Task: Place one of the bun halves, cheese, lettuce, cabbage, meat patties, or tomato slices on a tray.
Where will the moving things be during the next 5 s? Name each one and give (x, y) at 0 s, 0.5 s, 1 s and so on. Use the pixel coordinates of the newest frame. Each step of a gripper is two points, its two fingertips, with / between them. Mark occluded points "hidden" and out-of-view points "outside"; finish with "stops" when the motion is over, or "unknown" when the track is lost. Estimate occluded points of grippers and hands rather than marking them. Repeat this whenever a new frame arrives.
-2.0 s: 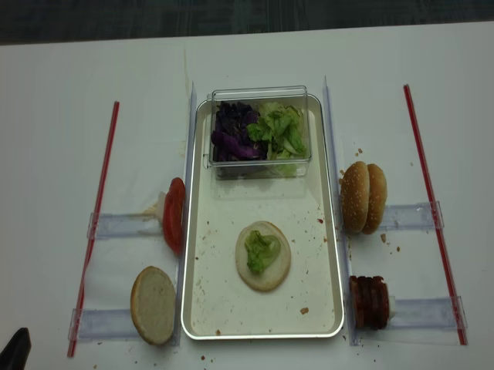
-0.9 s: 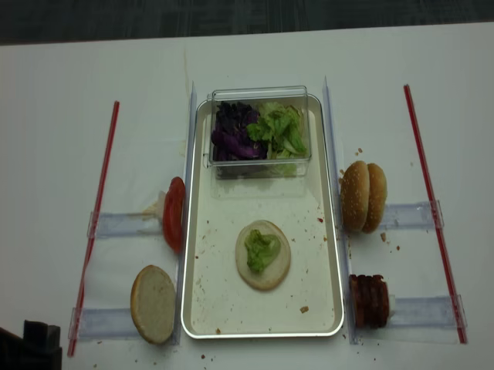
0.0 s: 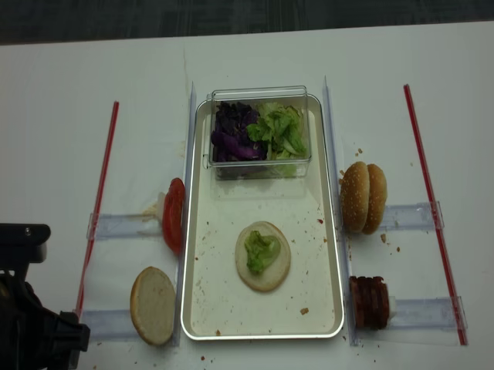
black robot gripper: (15, 368)/(73, 368) (30, 314)/(84, 313) (44, 258)/(95, 257) (58, 202)/(107, 201) (104, 190)/(151, 195) (150, 199)/(195, 211) (161, 208)/(205, 221) (161, 213)/(203, 227) (168, 214)/(209, 227) (169, 214)/(211, 227) (170, 215)/(205, 227)

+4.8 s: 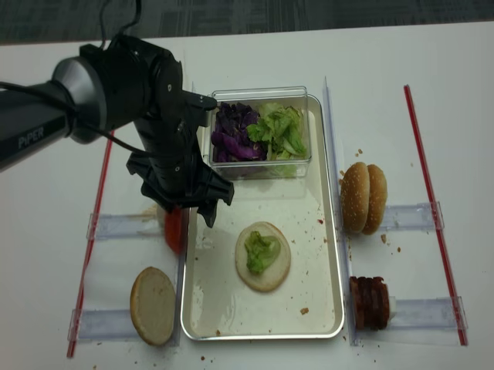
red tomato slice: (176, 228) (177, 228) (177, 228) (177, 229) (188, 228) (212, 225) (240, 232) (268, 240) (266, 250) (262, 261) (258, 265)
red tomato slice: (178, 200) (179, 200) (179, 200) (179, 200) (193, 199) (221, 196) (248, 202) (274, 209) (273, 223) (268, 234) (266, 238)
black robot gripper: (169, 214)/(211, 227) (170, 216)/(198, 226) (173, 218)/(188, 224) (176, 218)/(183, 221) (187, 219)/(194, 221) (212, 220)/(219, 221) (240, 225)/(247, 225) (267, 231)/(275, 230) (266, 242)/(273, 240) (260, 254)/(267, 252) (255, 259)/(267, 258)

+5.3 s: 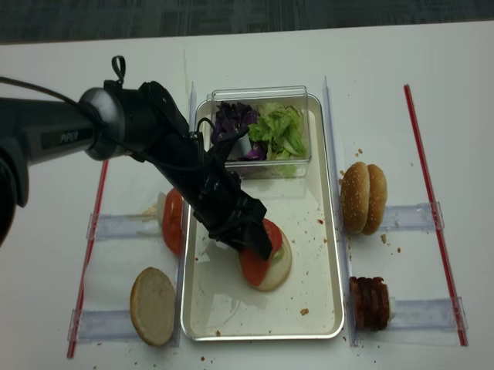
black robot gripper: (252, 258)/(269, 257) (242, 251)/(267, 250) (239, 222)/(266, 224) (236, 189)/(263, 196) (188, 194)/(209, 204) (129, 186)/(164, 195) (92, 218)/(133, 222) (70, 277)/(105, 275) (49, 337)/(77, 327) (31, 353)/(56, 344) (15, 340)/(40, 335)

